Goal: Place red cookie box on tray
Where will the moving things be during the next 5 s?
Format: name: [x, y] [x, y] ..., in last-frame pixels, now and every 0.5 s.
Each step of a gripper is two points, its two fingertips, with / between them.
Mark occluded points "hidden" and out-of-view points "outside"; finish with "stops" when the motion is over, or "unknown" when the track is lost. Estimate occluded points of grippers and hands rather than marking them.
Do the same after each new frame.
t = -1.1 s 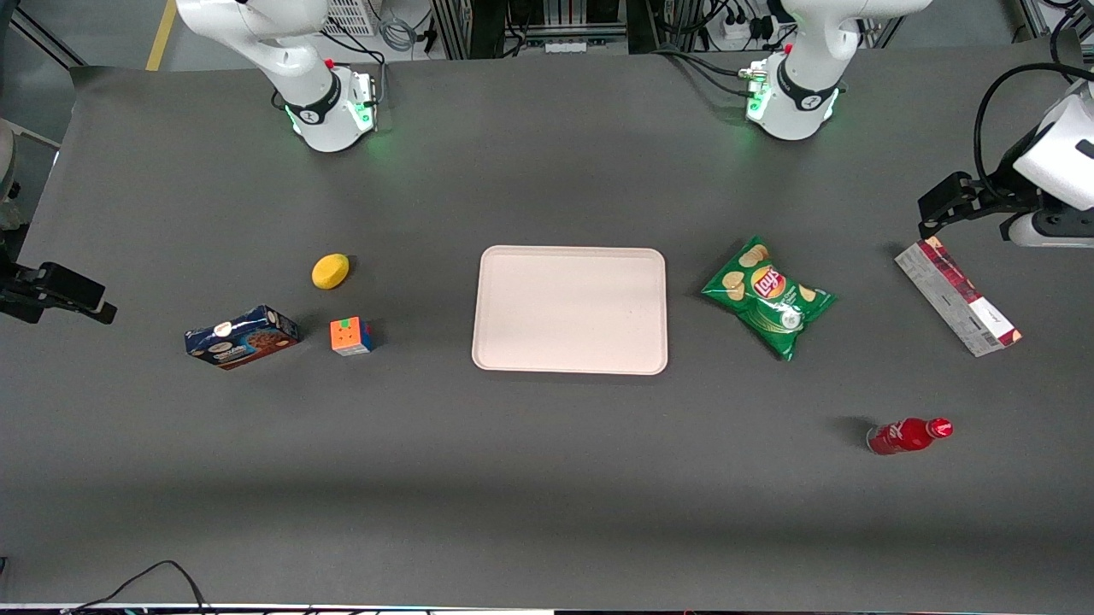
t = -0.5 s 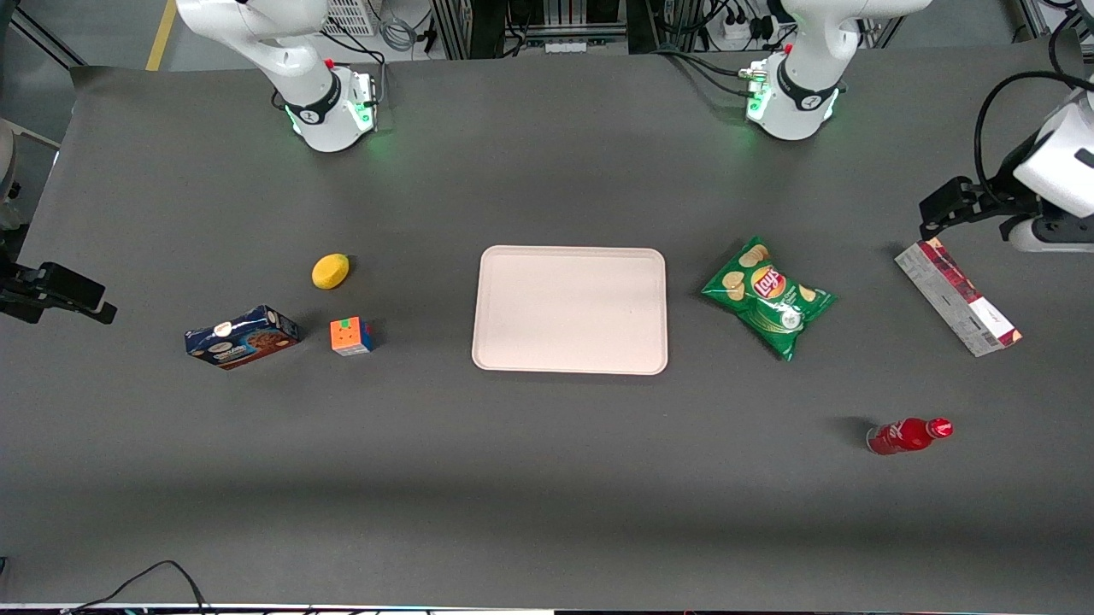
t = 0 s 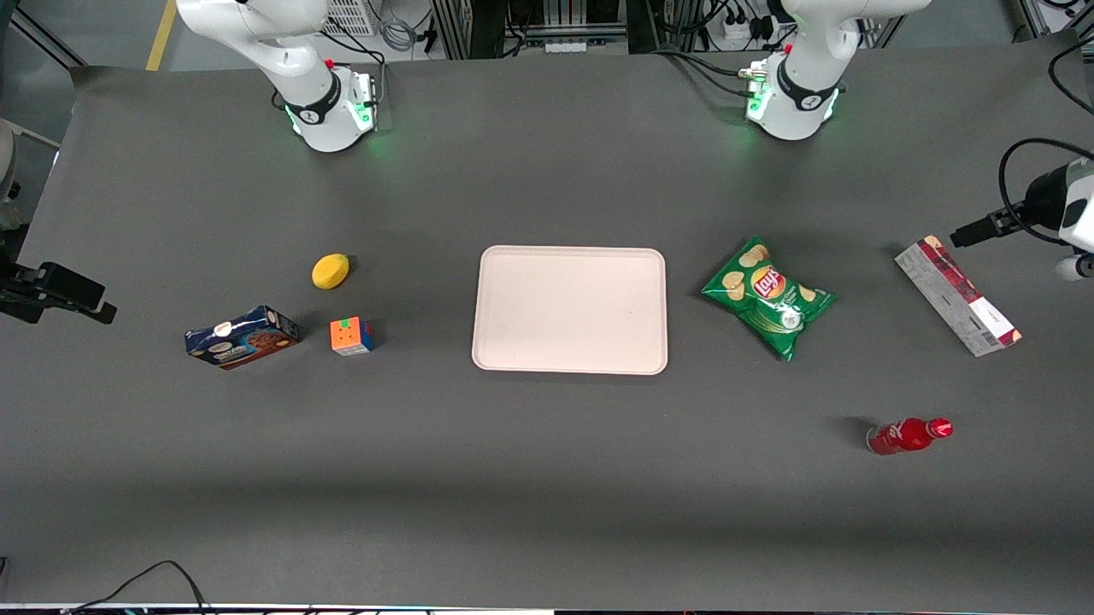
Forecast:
red cookie box: [959, 296] [959, 296] [959, 296] [959, 296] [959, 296] [962, 296] [965, 297] [957, 289] [861, 286] [761, 287] [683, 287]
gripper: [956, 241]/[1010, 221] [943, 252]/[987, 229] [923, 263]/[960, 238] [947, 278]/[987, 257] [952, 296]/[993, 277] [948, 300]/[980, 285] [960, 302]/[965, 301] [973, 293]/[978, 293] [860, 292]/[864, 294] [723, 279]/[728, 281] [680, 280]/[684, 282]

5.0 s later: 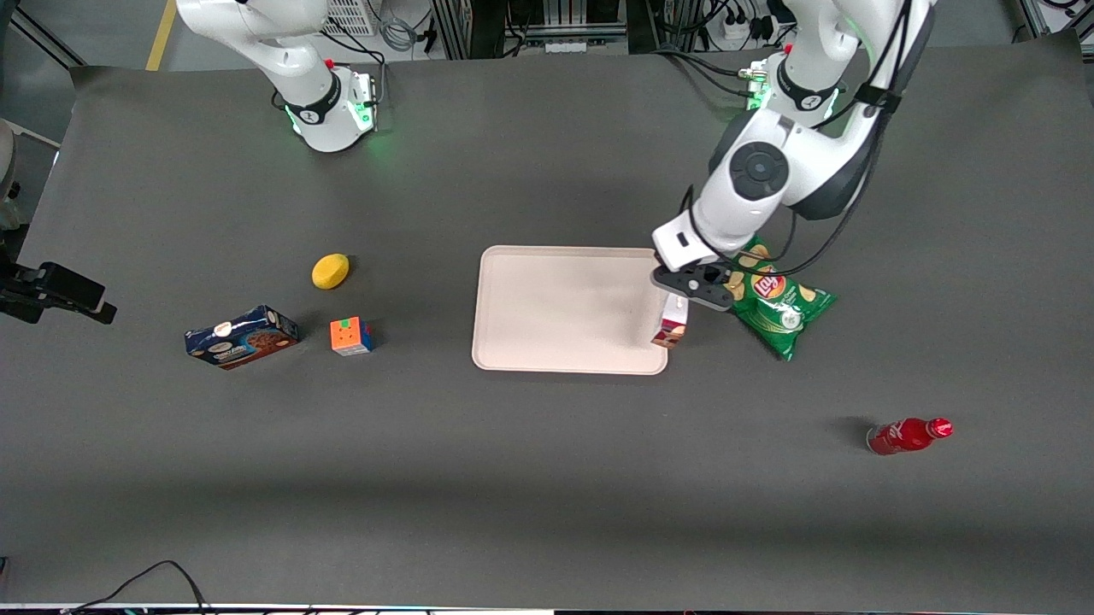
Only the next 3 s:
red cookie box: [677, 287] [655, 290] [646, 293] stops
gripper: [677, 280]/[681, 281] [646, 289]/[650, 290] [641, 292]/[645, 293] [638, 305]/[671, 309] [756, 306]/[814, 309] [901, 250]/[967, 253] [978, 186]/[1053, 185]

